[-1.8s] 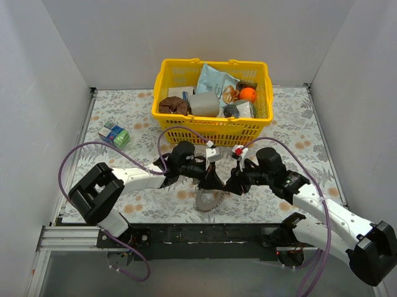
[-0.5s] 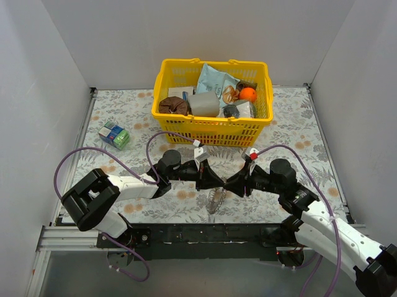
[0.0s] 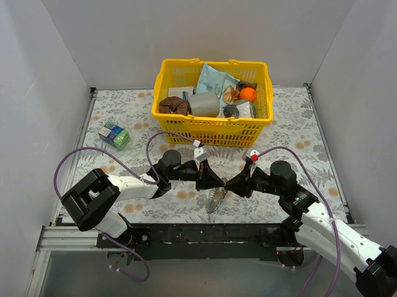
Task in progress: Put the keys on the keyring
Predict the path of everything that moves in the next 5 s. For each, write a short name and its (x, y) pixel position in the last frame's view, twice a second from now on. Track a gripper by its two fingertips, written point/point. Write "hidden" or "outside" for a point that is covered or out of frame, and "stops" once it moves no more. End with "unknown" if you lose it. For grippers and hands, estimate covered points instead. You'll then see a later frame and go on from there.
robot's right gripper: (224, 186)/(225, 183) (224, 185)/(224, 185) (225, 187)/(225, 187) (227, 188)/(227, 188) (227, 188)/(227, 188) (227, 188)/(227, 188) (227, 188)/(227, 188) (227, 187)/(227, 187) (227, 187)/(227, 187) (228, 187)/(228, 186) (227, 186)/(233, 176)

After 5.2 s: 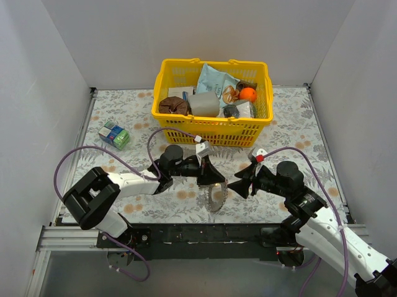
large metal keyring disc with tagged keys: (216, 196) (215, 197) (210, 198) (204, 200) (203, 201) (207, 200) (208, 200) (210, 200) (211, 200) (214, 200) (216, 202)
robot's left gripper: (225, 180)/(225, 180) (223, 180)/(223, 181) (218, 184)/(218, 185) (219, 190)/(219, 190) (219, 192)/(219, 192) (221, 190)/(221, 190) stops
robot's right gripper: (227, 185)/(234, 175) (227, 180)/(233, 171) (229, 181)/(231, 177) (226, 186)/(227, 184) (226, 192)/(227, 190) (225, 191)/(225, 190) (225, 191)/(225, 190) (225, 190)/(225, 190) (225, 190)/(225, 190) (227, 190)/(227, 190) (226, 192)/(228, 185)

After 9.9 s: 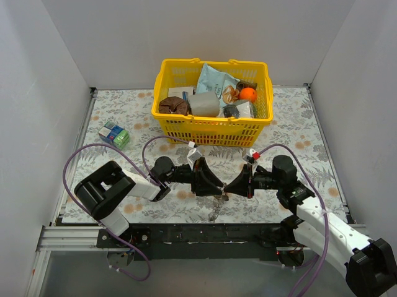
large metal keyring disc with tagged keys: (217, 204) (213, 203) (209, 204) (207, 204) (207, 204) (207, 203) (207, 204) (210, 203) (214, 202) stops
robot's left gripper: (224, 185)/(223, 191) (227, 163)/(228, 181) (223, 180)/(223, 189) (222, 187)/(221, 193) (224, 193)/(223, 196) (224, 193)/(224, 194) (221, 194)/(221, 195) (221, 191)/(221, 192) (224, 189)/(223, 190) stops
robot's right gripper: (224, 189)/(224, 189) (225, 189)/(225, 189) (222, 193)/(222, 193) (222, 195)/(222, 195) (222, 195)/(222, 195) (223, 194)/(223, 193) (223, 192)/(226, 183) (223, 189)/(226, 180) (224, 194)/(225, 189) (224, 192)/(224, 192) (223, 192)/(223, 192)

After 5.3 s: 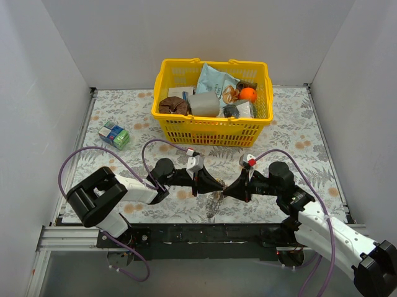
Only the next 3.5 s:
large metal keyring disc with tagged keys: (215, 200) (213, 199) (220, 201) (220, 200) (215, 195) stops
robot's left gripper: (224, 187)/(224, 188) (224, 188)/(224, 189) (223, 187)/(223, 188) (224, 182)/(224, 183) (231, 176)/(233, 183) (216, 156)/(225, 165) (179, 143)/(196, 143) (155, 153)/(174, 147)
robot's right gripper: (223, 192)/(223, 192) (222, 193)/(222, 192) (225, 191)/(232, 176) (226, 186)/(237, 172) (228, 183)/(240, 169) (229, 181)/(242, 168) (231, 172)/(247, 164) (237, 165)/(255, 160)

